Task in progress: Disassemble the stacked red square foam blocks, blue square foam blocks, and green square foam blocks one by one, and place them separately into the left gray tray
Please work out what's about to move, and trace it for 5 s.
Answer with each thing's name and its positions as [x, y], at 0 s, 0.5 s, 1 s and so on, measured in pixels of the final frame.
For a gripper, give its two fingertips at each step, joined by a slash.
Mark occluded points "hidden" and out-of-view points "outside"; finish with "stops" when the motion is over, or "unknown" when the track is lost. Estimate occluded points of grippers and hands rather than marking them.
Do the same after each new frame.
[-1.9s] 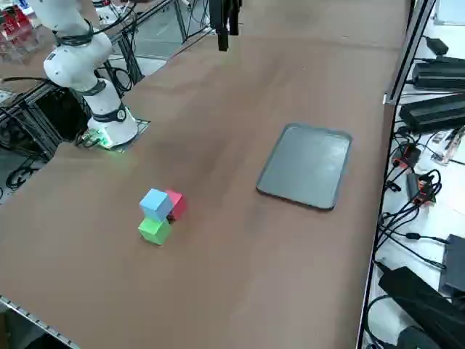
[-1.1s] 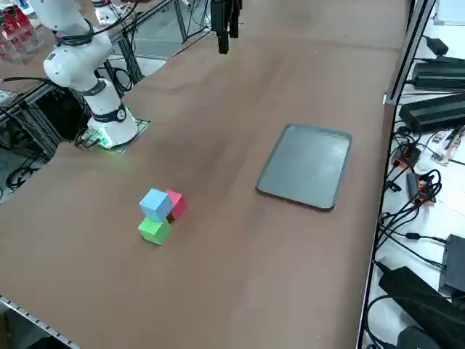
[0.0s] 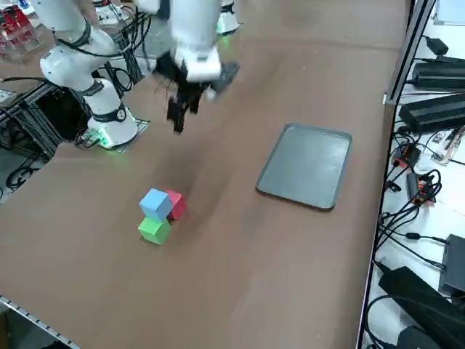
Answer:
blue foam block: [156, 205] [156, 205] [156, 205] [156, 205] [156, 205] [157, 205] [157, 205] [158, 206] [179, 168] [200, 131] [234, 121]
gripper: [178, 129]/[194, 110] [148, 191]/[167, 168] [150, 200]/[168, 178] [147, 207]/[166, 185] [147, 212]/[166, 190] [147, 212]/[166, 190] [148, 214]/[166, 192] [149, 218]/[166, 197] [150, 214]/[165, 195] [171, 161]/[183, 143] [235, 118]/[244, 102]

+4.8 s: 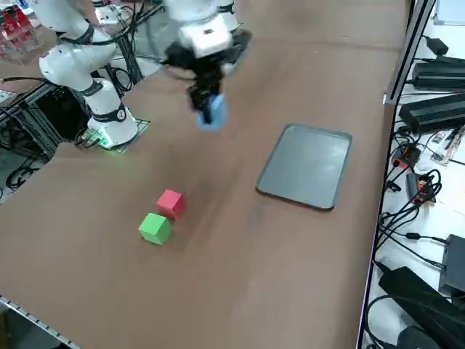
blue foam block: [211, 112] [258, 129] [286, 146] [295, 161] [304, 177] stops
gripper: [205, 125]/[215, 107] [259, 128]/[267, 113] [295, 169]/[302, 153] [296, 186]/[304, 170] [303, 180]/[312, 160] [303, 160]/[312, 140] [260, 123]/[278, 106] [197, 113]/[228, 104] [154, 141]/[187, 142] [155, 170]/[183, 175] [160, 187]/[186, 191]

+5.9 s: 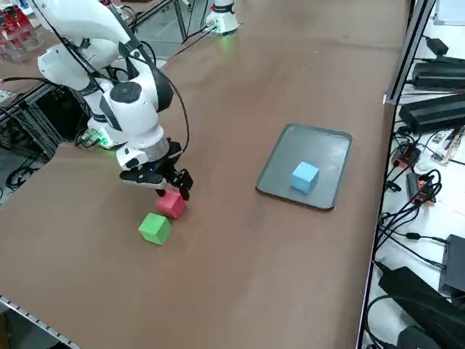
red foam block: [171, 204] [171, 204] [171, 204] [171, 204] [171, 204] [171, 204] [173, 198] [181, 175] [231, 138] [265, 125] [281, 135]
gripper: [162, 195]/[187, 199] [157, 189]/[182, 193] [158, 193]/[183, 197] [159, 195]/[184, 199] [160, 197]/[184, 201] [162, 203]/[184, 208] [165, 204]/[184, 207] [171, 175]/[194, 174] [221, 137]/[239, 126] [272, 126]/[284, 114] [289, 154]/[299, 141]

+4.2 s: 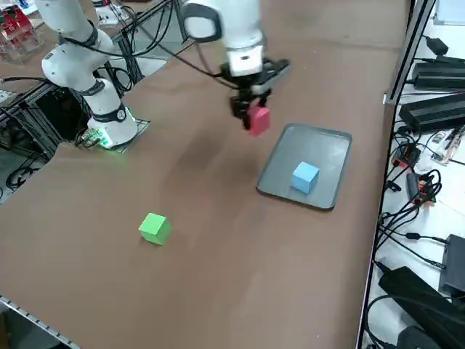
red foam block: [256, 120] [273, 130] [289, 140] [301, 149] [301, 153] stops
gripper: [249, 129]/[264, 116] [283, 136]/[294, 124] [292, 159]/[302, 146] [296, 157]/[307, 142] [296, 150]/[308, 134] [264, 111]/[282, 100] [207, 134]/[240, 135] [166, 179]/[199, 187] [133, 204]/[162, 210] [128, 208]/[156, 214] [137, 213]/[164, 219]

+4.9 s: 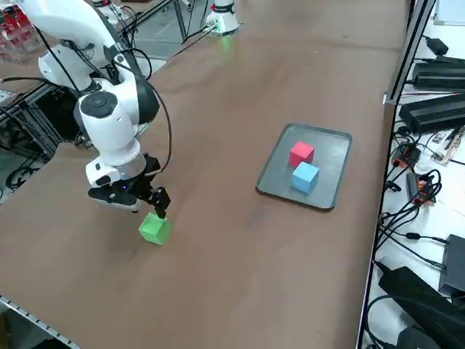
green foam block: [155, 228] [155, 228] [155, 228] [155, 228] [154, 229] [163, 219] [181, 198] [224, 163] [291, 114] [294, 121] [296, 127]
gripper: [136, 211]/[162, 217] [140, 216]/[167, 222] [141, 217]/[167, 223] [142, 220]/[168, 226] [142, 223]/[168, 228] [144, 229]/[167, 234] [159, 215]/[182, 215] [221, 157]/[242, 147] [284, 122]/[296, 110] [300, 124]/[308, 113] [294, 139]/[300, 129]

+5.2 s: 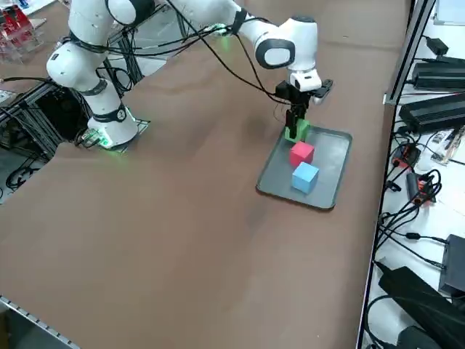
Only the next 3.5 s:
gripper: [293, 137]/[301, 126] [295, 133]/[304, 121] [288, 115]/[300, 105] [274, 77]/[286, 66] [240, 42]/[251, 29] [234, 34]/[241, 20] [221, 55]/[231, 41] [209, 55]/[220, 41]

